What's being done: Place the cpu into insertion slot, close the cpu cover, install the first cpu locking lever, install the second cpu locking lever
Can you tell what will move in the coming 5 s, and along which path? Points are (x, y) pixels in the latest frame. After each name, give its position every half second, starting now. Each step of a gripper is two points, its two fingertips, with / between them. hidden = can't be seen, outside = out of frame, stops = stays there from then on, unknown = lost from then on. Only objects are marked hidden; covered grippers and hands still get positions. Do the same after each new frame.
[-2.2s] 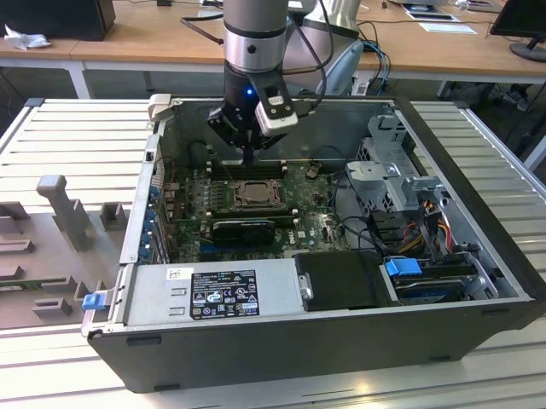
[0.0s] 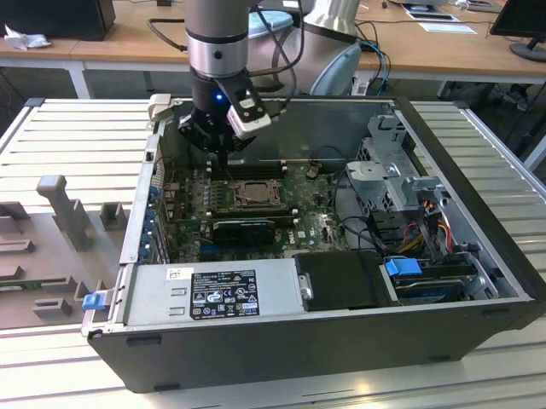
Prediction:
first metal cpu locking lever: (224, 167) (224, 167) (224, 167) (224, 167) (228, 168) (235, 170) (242, 171) (249, 173) stops
gripper: (223, 169)/(222, 169) (212, 169)/(211, 169) (211, 165)/(211, 165) (211, 163)/(211, 163) (213, 162)/(213, 162) (221, 162)/(221, 162) (241, 162)/(241, 162) (244, 159)/(243, 159) (245, 164)/(244, 164) (251, 166)/(250, 166) (254, 167)/(253, 167)

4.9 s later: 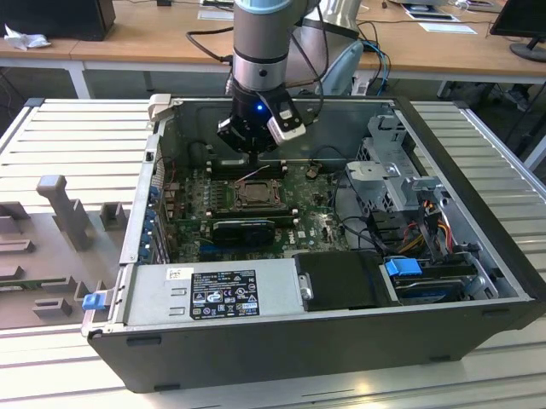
gripper: (253, 167)/(253, 167) (257, 168)/(257, 168) (262, 174)/(262, 174) (263, 176)/(263, 176) (263, 178)/(263, 178) (263, 180)/(263, 180) (264, 179)/(263, 179) (264, 174)/(264, 174) stops

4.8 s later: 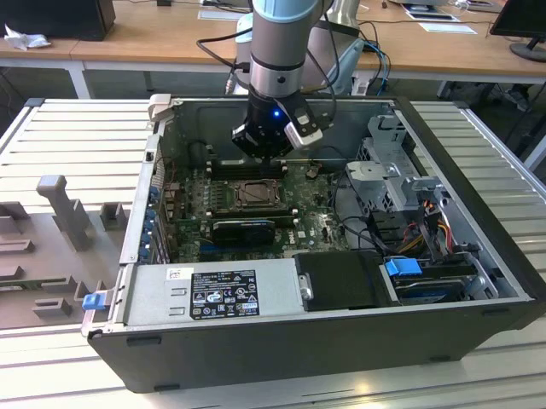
gripper: (265, 171)/(264, 171) (265, 172)/(264, 172) (265, 168)/(265, 168) (265, 165)/(265, 165) (266, 168)/(266, 168) (267, 173)/(267, 173) (268, 177)/(267, 177) (268, 184)/(268, 184) (269, 192)/(268, 192) (268, 196)/(268, 196) (259, 199)/(258, 199)

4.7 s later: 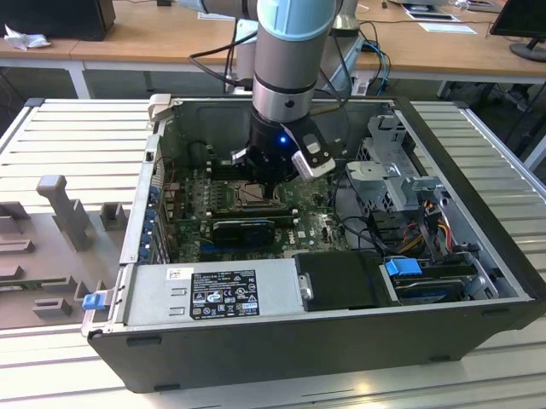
gripper: (266, 198)/(266, 198) (257, 199)/(256, 199) (252, 203)/(251, 203) (251, 206)/(250, 206) (248, 205)/(247, 205) (245, 207)/(245, 207) (241, 207)/(241, 207) (236, 209)/(236, 210) stops

